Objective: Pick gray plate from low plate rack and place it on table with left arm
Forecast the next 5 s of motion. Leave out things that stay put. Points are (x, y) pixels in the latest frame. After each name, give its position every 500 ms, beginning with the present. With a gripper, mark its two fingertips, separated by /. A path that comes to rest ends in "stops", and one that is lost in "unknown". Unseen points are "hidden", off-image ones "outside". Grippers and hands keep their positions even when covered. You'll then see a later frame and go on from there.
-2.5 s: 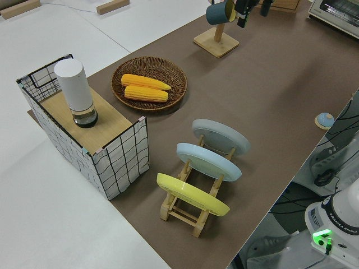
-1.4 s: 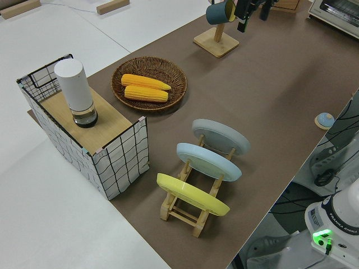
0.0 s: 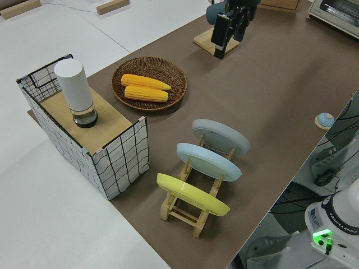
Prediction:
gray plate: (221, 137) (221, 137) (221, 137) (221, 137) (221, 137) (221, 137) (222, 136) (222, 135) (223, 134) (228, 116) (233, 99)
black robot gripper: (219, 58)/(238, 41) (218, 81)/(235, 63) (216, 103)/(233, 85) (215, 118)/(230, 99) (214, 132)/(228, 112) (215, 139)/(225, 123) (216, 140)/(220, 132) (218, 137)/(220, 132) (219, 134)/(221, 131) (225, 117)/(227, 113) (231, 99)/(233, 95)

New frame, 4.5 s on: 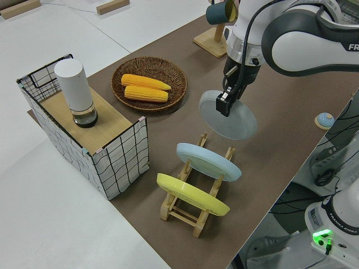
gray plate: (228, 115) (233, 98) (247, 84) (263, 70) (271, 67) (270, 80) (269, 92) (267, 102) (266, 109) (264, 115) (263, 115)
black robot gripper: (225, 115)/(228, 112) (231, 98)/(233, 94) (243, 85)/(245, 81) (256, 74)/(258, 70) (263, 72)/(265, 68) (260, 84)/(262, 80) (257, 95)/(259, 91) (256, 103)/(258, 99) (256, 110)/(257, 106) (254, 117)/(257, 112) (249, 121)/(257, 110)

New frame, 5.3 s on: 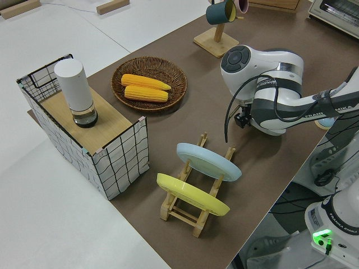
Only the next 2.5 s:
black robot gripper: (246, 124)/(257, 108) (238, 117)/(252, 100) (229, 110)/(248, 92) (228, 93)/(249, 77) (227, 76)/(250, 62) (227, 60)/(251, 47)

